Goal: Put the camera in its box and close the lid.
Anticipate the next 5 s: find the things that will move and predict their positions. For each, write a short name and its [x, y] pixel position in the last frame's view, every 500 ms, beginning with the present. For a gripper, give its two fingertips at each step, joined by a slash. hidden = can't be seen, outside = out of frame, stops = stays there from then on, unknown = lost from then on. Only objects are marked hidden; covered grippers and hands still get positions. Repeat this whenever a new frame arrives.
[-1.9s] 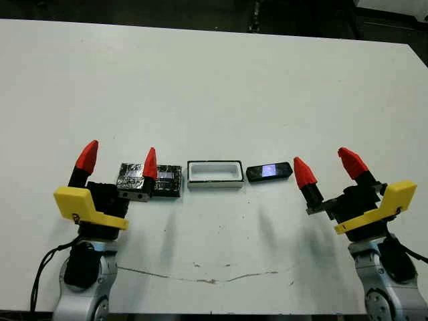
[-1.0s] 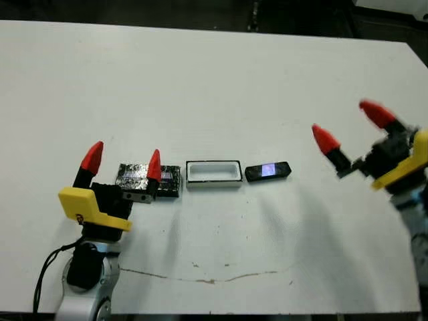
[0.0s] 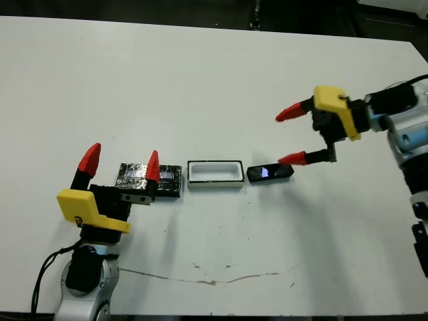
small black camera: [270, 172] [270, 172] [270, 172] [270, 172] [270, 171] [270, 169] [270, 168] [256, 164] [239, 159] [222, 154] [216, 159]
right gripper: [278, 160]/[276, 120] [276, 174]/[268, 134] [273, 181]/[263, 141] [269, 188]/[260, 149] [266, 190]/[258, 155] [263, 183]/[258, 157] [261, 177]/[258, 159] [247, 172]/[245, 155] [230, 167]/[229, 150] [213, 162]/[213, 145] [207, 167]/[207, 150]

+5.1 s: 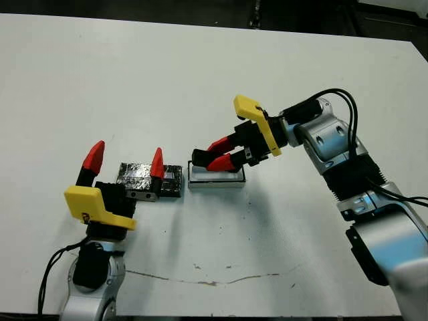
small black camera: [215, 160] [213, 162] [214, 165] [215, 169] stops
left gripper: [103, 140]/[159, 148] [103, 140]/[159, 148] [103, 141]/[159, 148] [103, 141]/[159, 148] [103, 142]/[159, 149] [102, 142]/[159, 149] [101, 142]/[158, 149] [100, 144]/[157, 150] [89, 130]/[149, 142] [105, 127]/[147, 152] [129, 128]/[147, 167]
right gripper: [206, 169]/[207, 151] [205, 170]/[204, 153] [205, 173]/[204, 156] [207, 177]/[206, 160] [208, 177]/[207, 160] [209, 180]/[207, 159] [214, 186]/[211, 153] [241, 163]/[243, 122] [293, 159]/[313, 140] [307, 163]/[326, 153] [310, 167]/[322, 161]

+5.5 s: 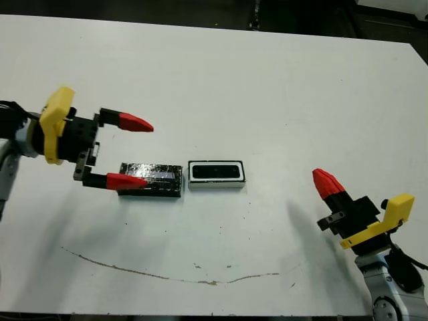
glossy black box lid: [149, 180] [149, 180] [149, 180] [149, 180] [149, 180] [149, 180] [149, 180] [149, 172] [163, 170] [176, 168] [183, 168]
left gripper: [153, 129]/[147, 183] [158, 139]/[150, 189] [162, 150]/[154, 195] [166, 155]/[157, 198] [169, 157]/[159, 201] [166, 162]/[159, 204] [163, 167]/[161, 197] [159, 156]/[164, 185] [172, 154]/[177, 182] [184, 152]/[190, 181] [192, 153]/[196, 181]

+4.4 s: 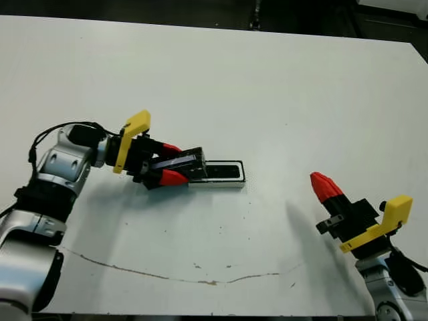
glossy black box lid: [175, 168] [181, 168] [195, 168] [198, 169] [208, 169] [217, 169] [220, 172] [219, 173] stops
left gripper: [183, 152]/[189, 181] [189, 152]/[193, 181] [201, 153]/[209, 181] [205, 154]/[212, 183] [216, 155]/[221, 184] [224, 154]/[230, 184] [228, 159]/[232, 187] [222, 160]/[225, 190] [214, 159]/[217, 193] [205, 158]/[209, 195] [175, 152]/[183, 189]

